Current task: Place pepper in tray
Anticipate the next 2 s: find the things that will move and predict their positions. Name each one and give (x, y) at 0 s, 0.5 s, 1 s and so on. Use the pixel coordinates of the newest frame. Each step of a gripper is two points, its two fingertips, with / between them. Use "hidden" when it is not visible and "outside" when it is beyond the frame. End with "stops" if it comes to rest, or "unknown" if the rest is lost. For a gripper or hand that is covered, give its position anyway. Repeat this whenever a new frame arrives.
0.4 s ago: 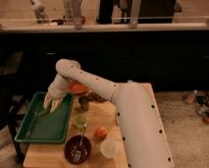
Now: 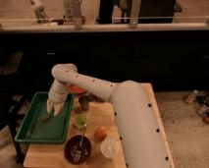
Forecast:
green chili pepper: (47, 118) (52, 122) stops
robot's right gripper: (52, 114)/(50, 113) (56, 117)/(55, 116) (58, 118)/(55, 116) (64, 121)/(50, 113) (66, 122)/(48, 111)

